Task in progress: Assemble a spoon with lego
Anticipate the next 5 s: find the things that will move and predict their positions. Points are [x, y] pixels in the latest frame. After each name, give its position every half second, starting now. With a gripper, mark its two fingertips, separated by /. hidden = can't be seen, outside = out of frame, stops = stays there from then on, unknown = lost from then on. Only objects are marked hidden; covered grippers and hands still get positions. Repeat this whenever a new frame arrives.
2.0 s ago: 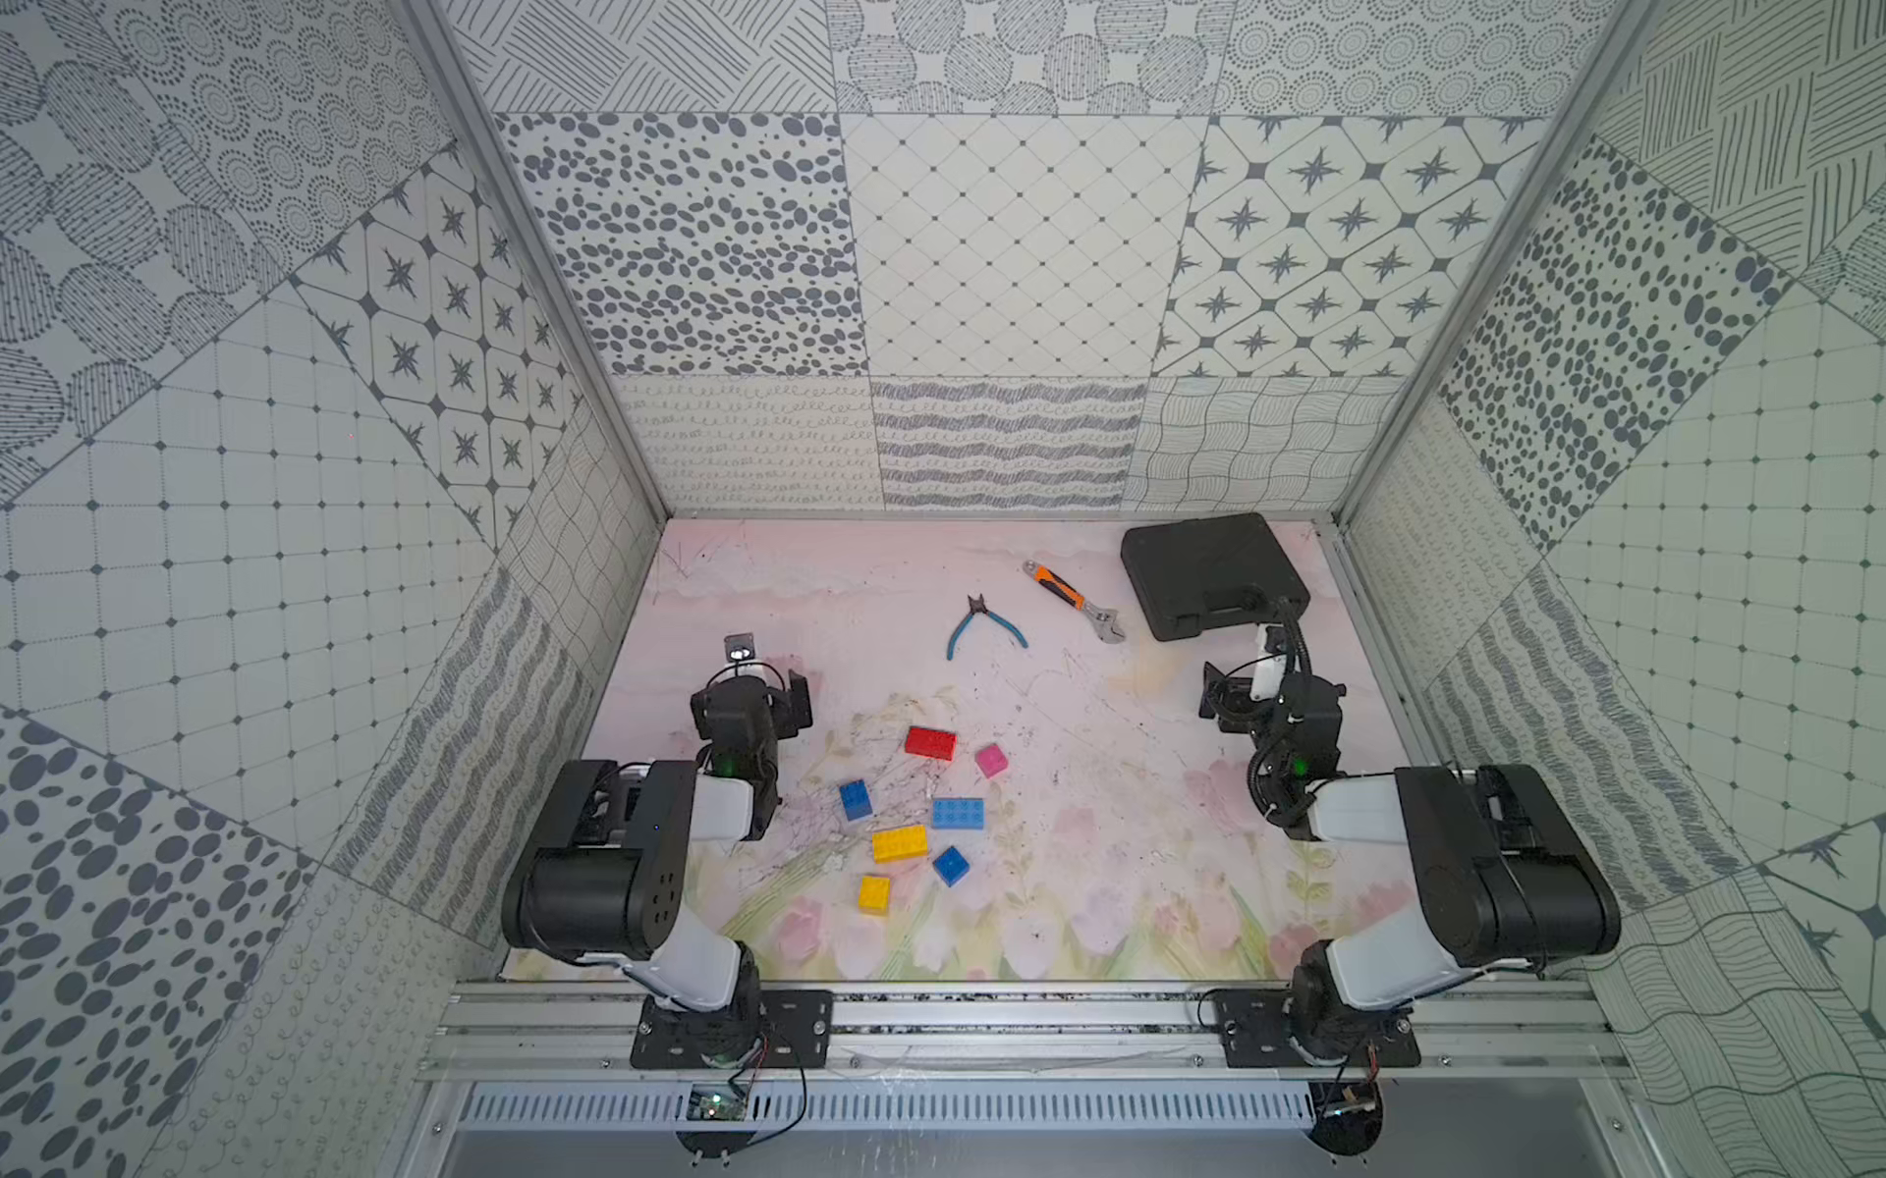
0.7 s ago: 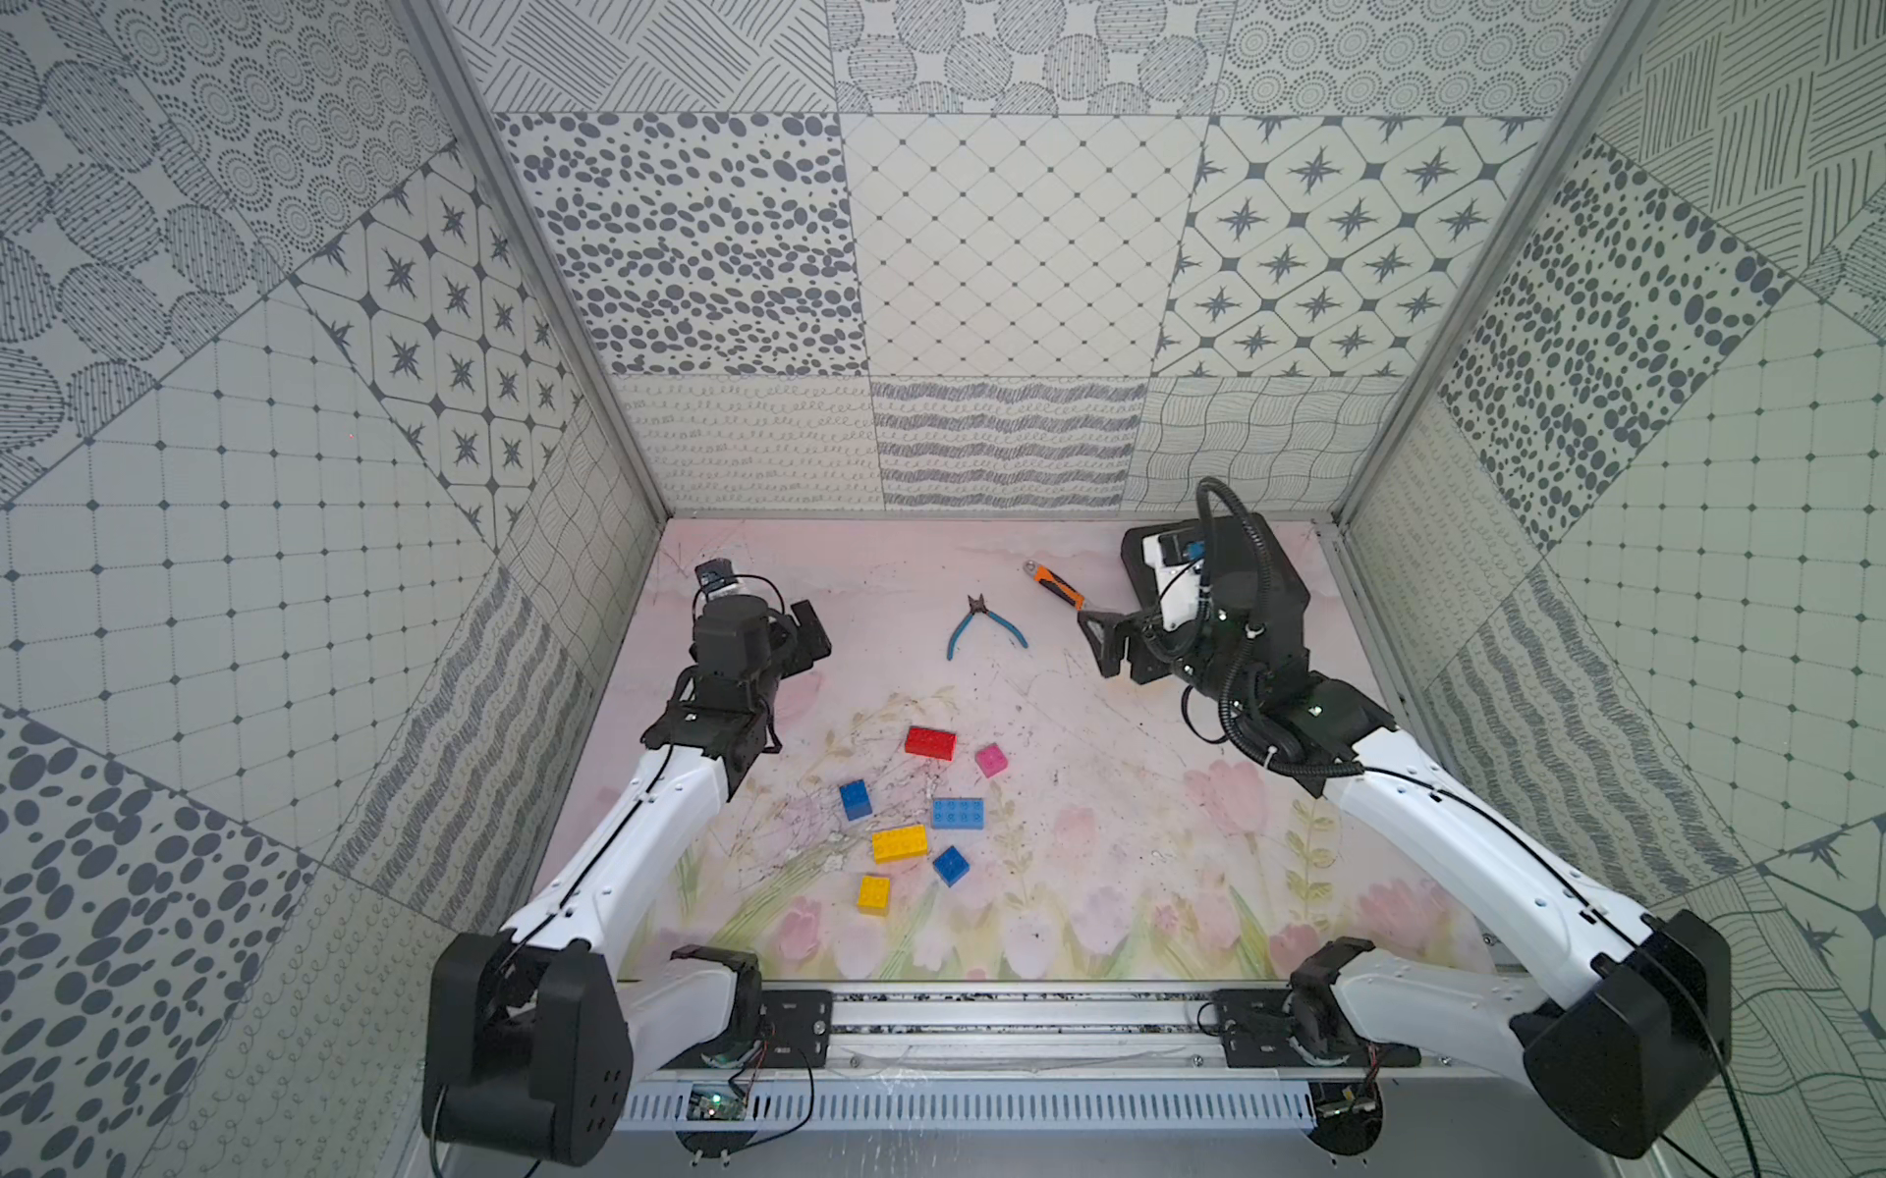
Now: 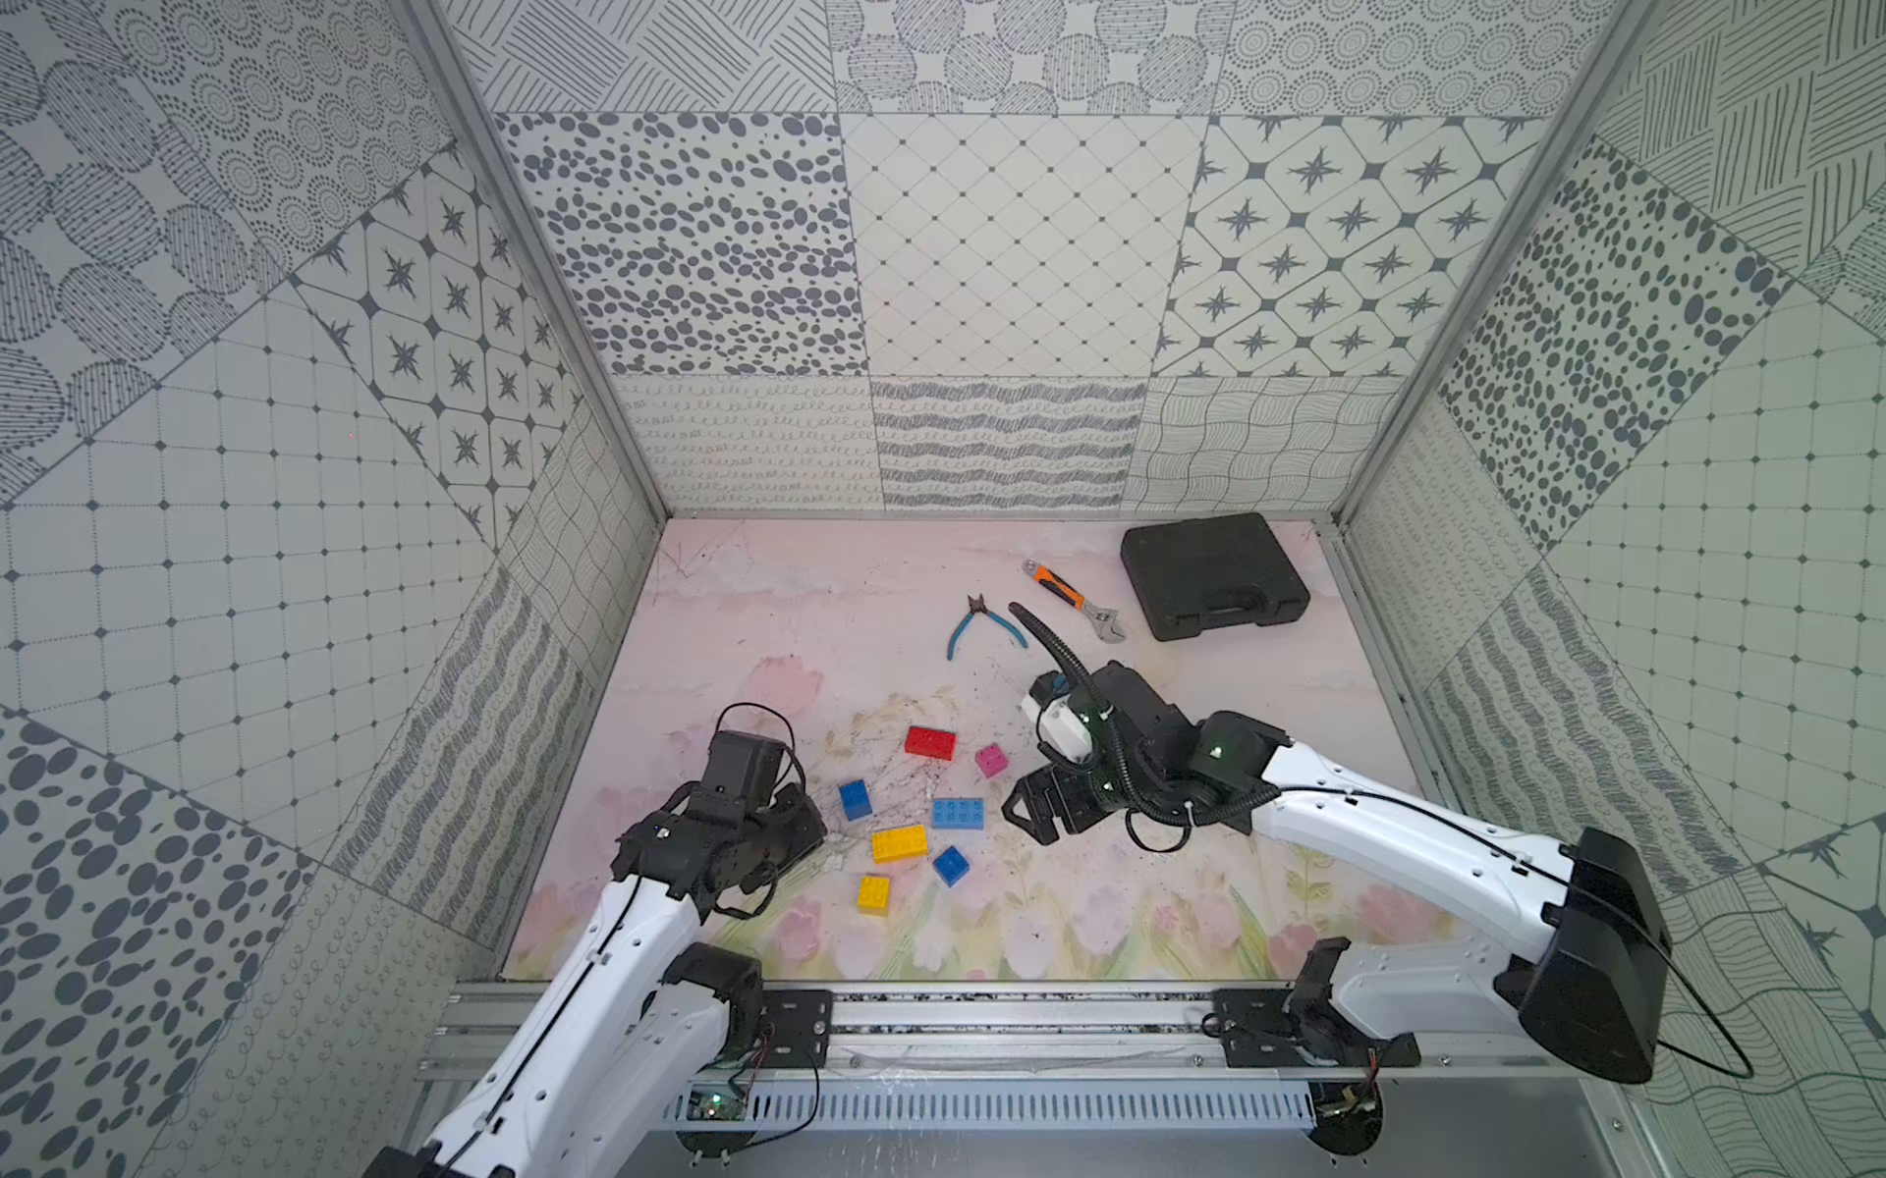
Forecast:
small yellow square brick: [875, 892] [875, 892] [881, 895] [928, 887] [949, 889] stops
robot's left gripper: [805, 837]/[819, 826] [837, 878]/[839, 877] [861, 898]/[863, 897] [914, 867]/[916, 867] [948, 860]/[949, 860] [845, 816]/[891, 783] [687, 766]/[733, 700] [693, 792]/[739, 729] [700, 794]/[746, 733] stops
robot's right gripper: [1004, 814]/[1061, 783] [983, 846]/[1039, 809] [983, 842]/[1041, 805] [1004, 833]/[1065, 802] [1012, 834]/[1073, 804] [985, 842]/[1043, 812] [886, 833]/[945, 806] [846, 825]/[898, 801] [837, 812]/[881, 792] [840, 803]/[871, 789] [854, 805]/[878, 794]

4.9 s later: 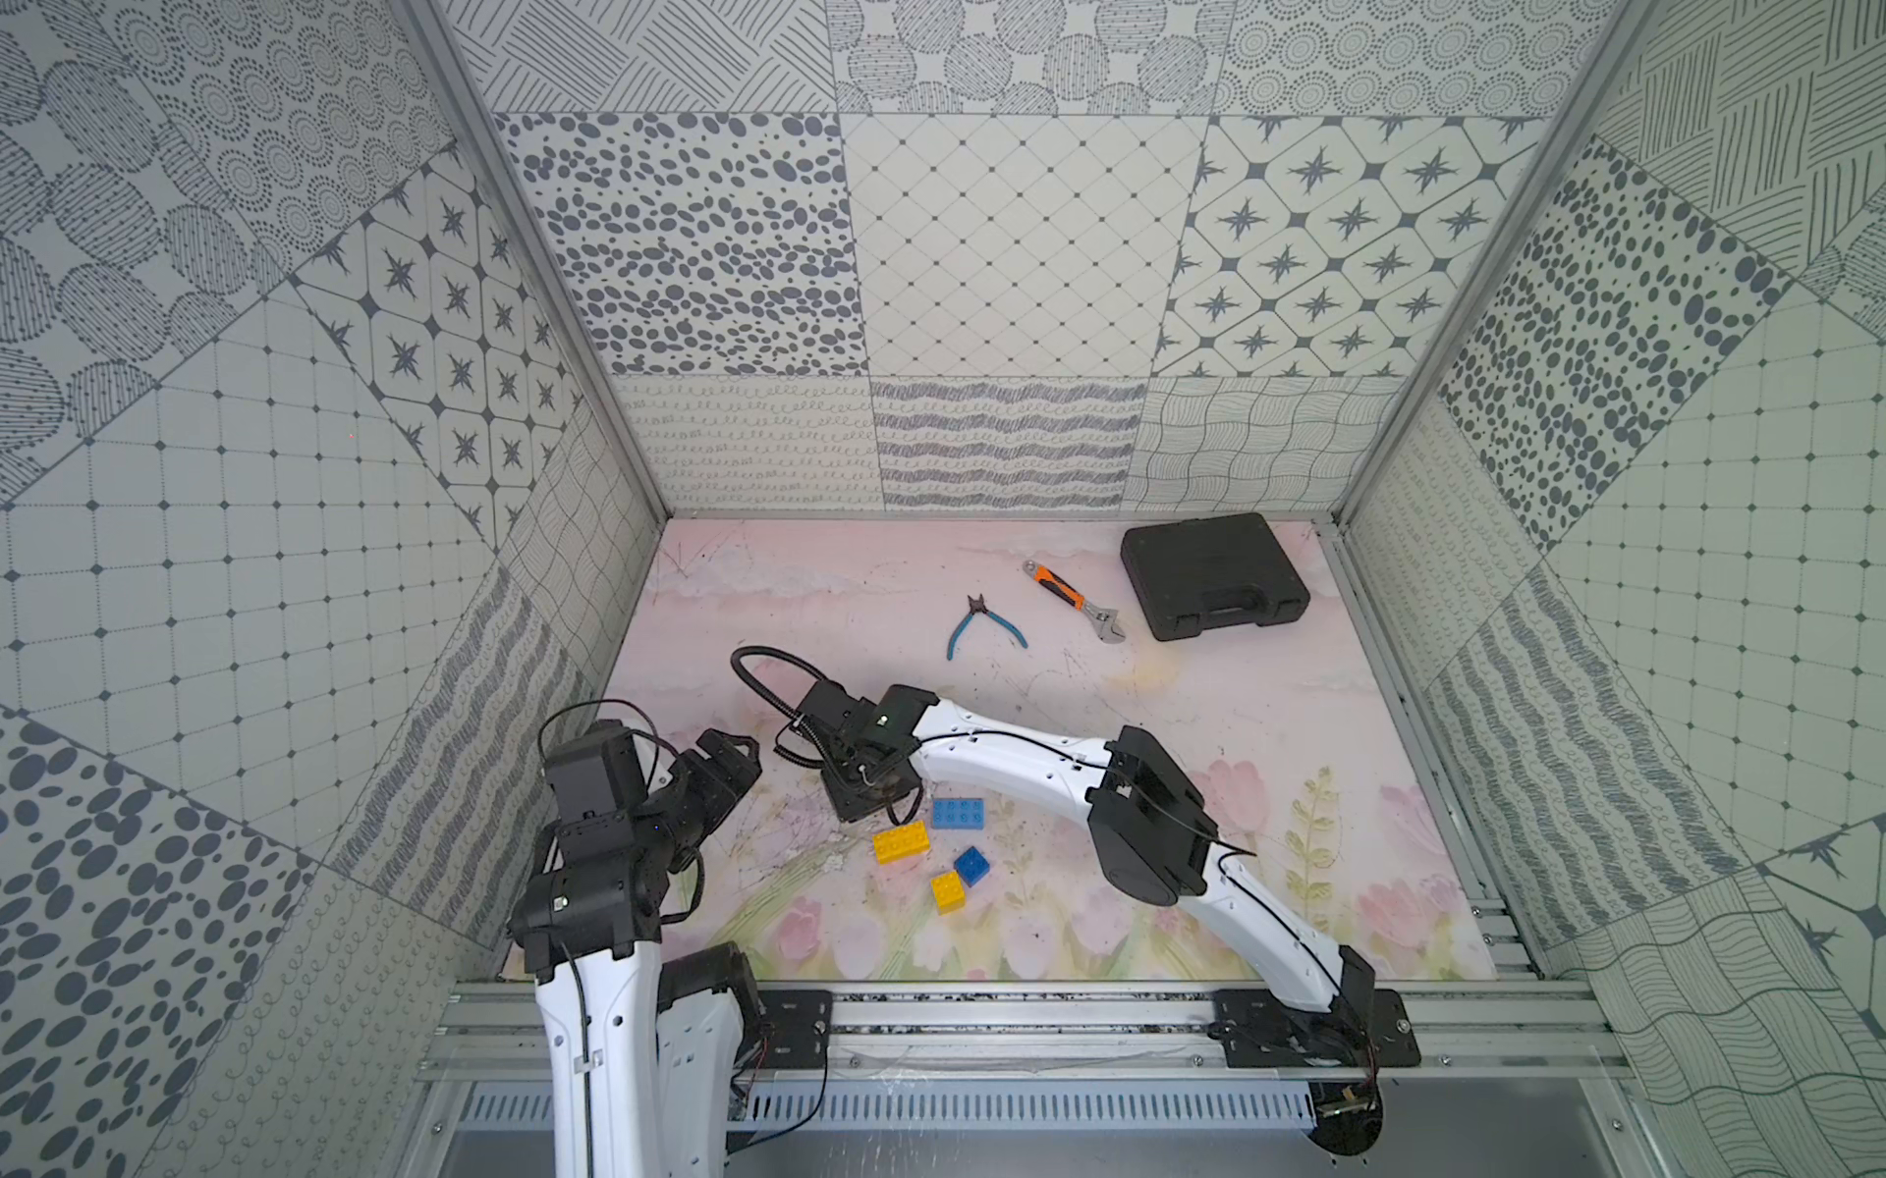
robot's left gripper: [707, 803]/[752, 743] [715, 800]/[760, 744] [753, 802]/[794, 751] [753, 797]/[794, 747] [757, 778]/[799, 738] [743, 729]/[794, 707] [766, 720]/[819, 726] [793, 732]/[843, 769] stops
robot's right gripper: [847, 804]/[871, 793] [912, 784]/[939, 773] [936, 879]/[963, 865] [931, 896]/[957, 881] [931, 901]/[957, 885] [934, 897]/[960, 883] stops

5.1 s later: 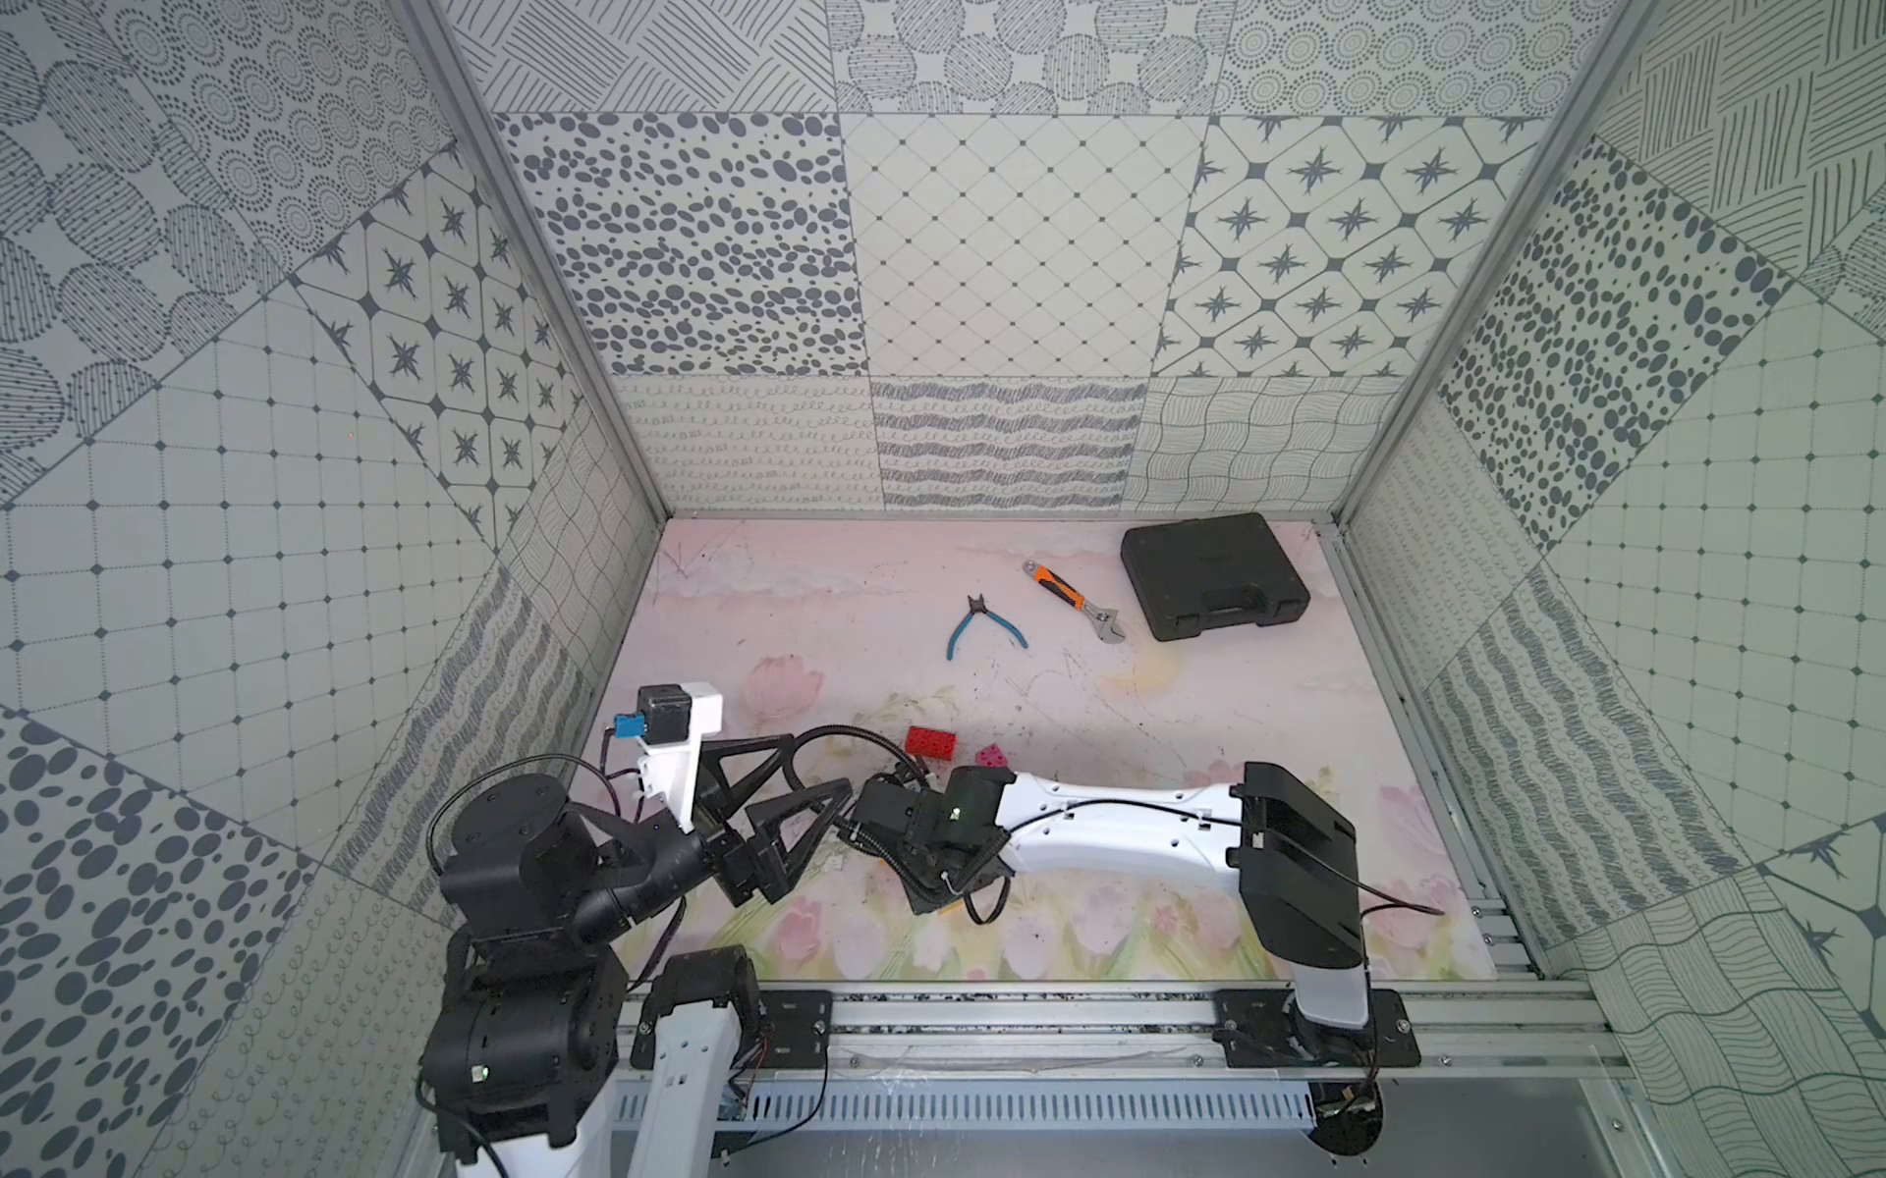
robot's right gripper: [927, 886]/[954, 874] [928, 886]/[954, 874] [936, 891]/[962, 878] [935, 895]/[962, 883] [937, 894]/[964, 882] [938, 896]/[965, 885] [938, 899]/[966, 891] [956, 886]/[984, 877] [1027, 782]/[1055, 780] [1045, 751]/[1071, 750] [1035, 745]/[1063, 745]

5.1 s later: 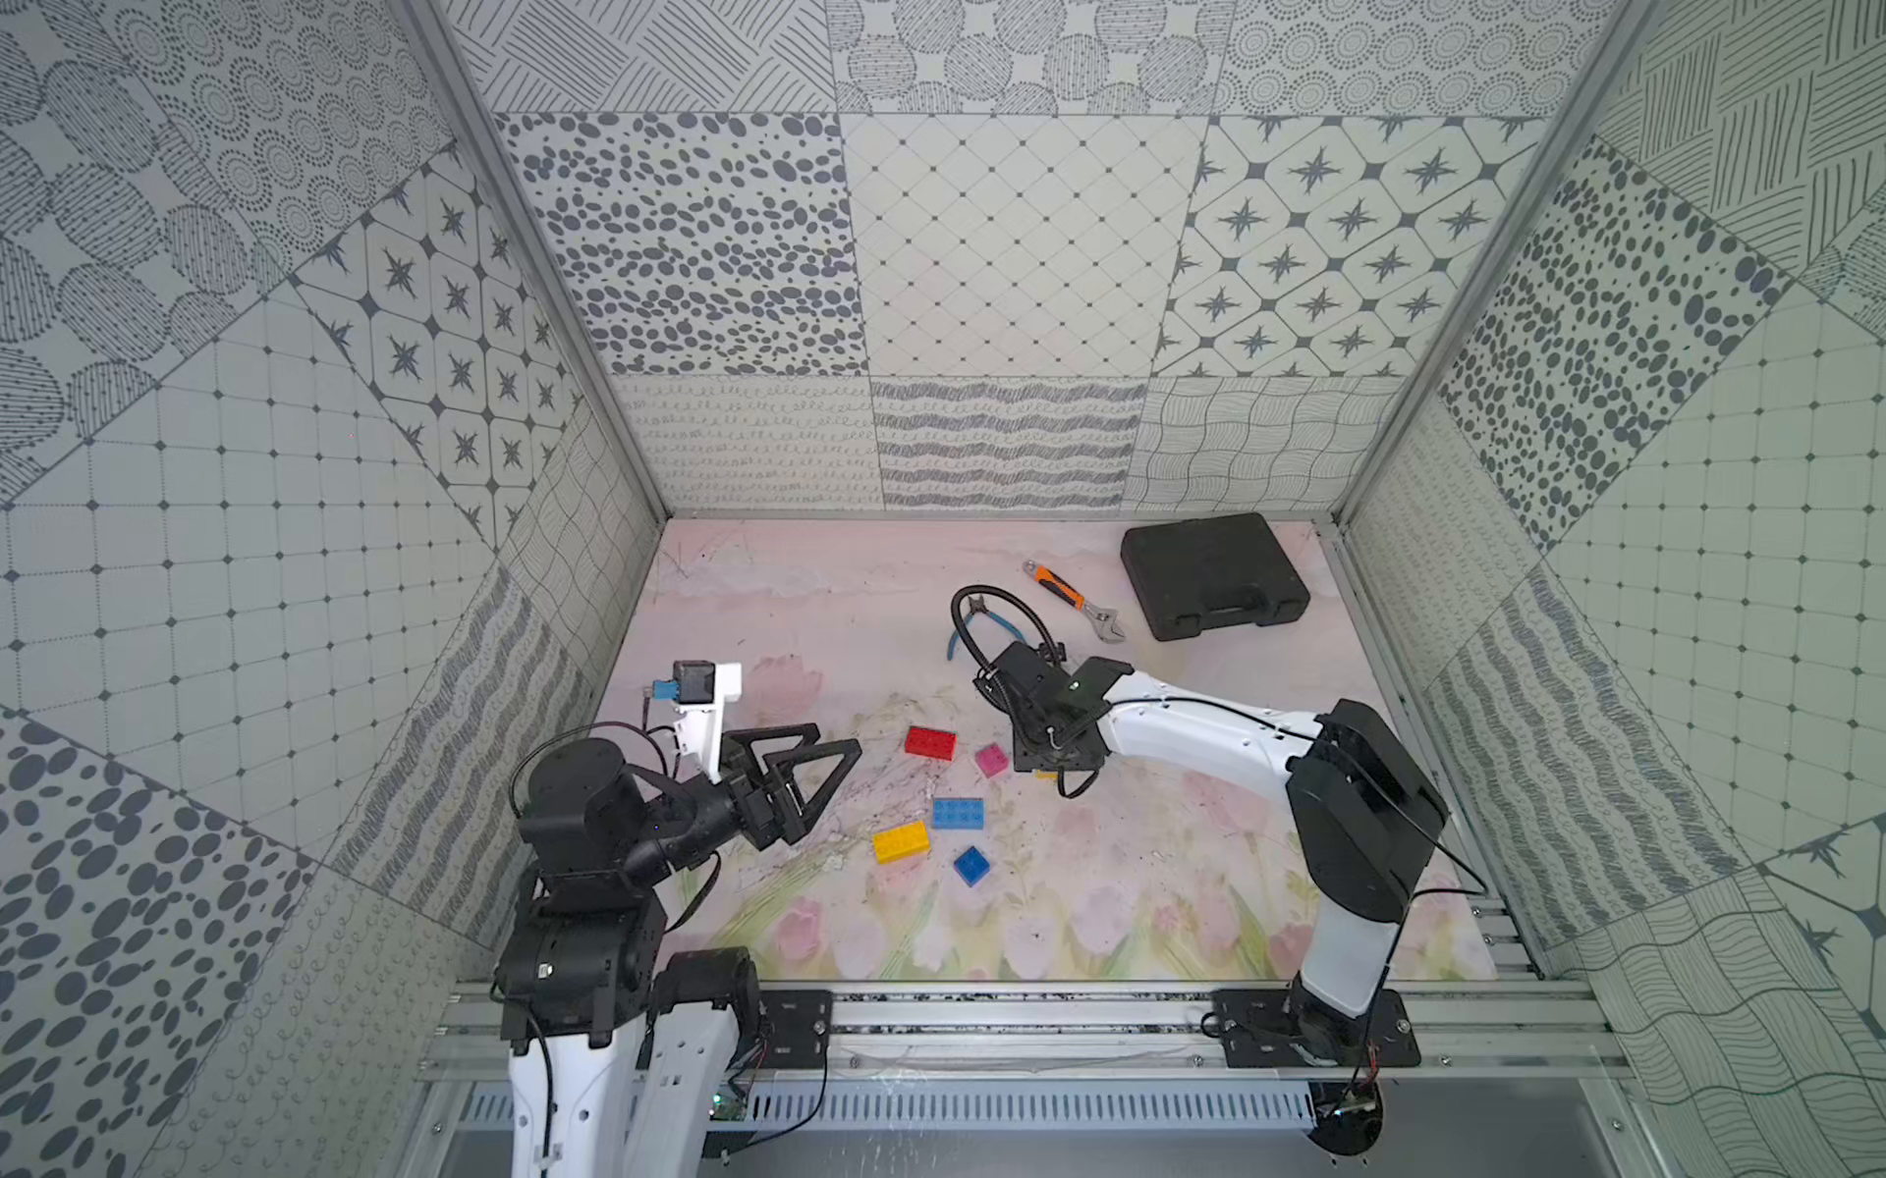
long light blue brick: [958, 813] [958, 813] [958, 813] [958, 813] [958, 813] [958, 813] [959, 812] [960, 810] [976, 773] [1012, 724] [1061, 728]
robot's left gripper: [817, 726]/[855, 740] [848, 710]/[889, 704] [895, 712]/[950, 726] [948, 780]/[971, 835] [958, 784]/[964, 835] [955, 795]/[956, 839] [956, 802]/[957, 838] [960, 806]/[961, 830] [960, 766]/[963, 791] [1019, 700]/[1024, 726] [1059, 721]/[1064, 745]
robot's right gripper: [1027, 749]/[1070, 749] [1017, 719]/[1091, 721] [1067, 698]/[1136, 698] [1086, 721]/[1150, 723] [1092, 734]/[1154, 735] [1092, 732]/[1153, 733] [1093, 733]/[1155, 735] [1094, 736]/[1156, 738] [1107, 726]/[1169, 732] [1131, 725]/[1188, 745] [1142, 737]/[1198, 760]

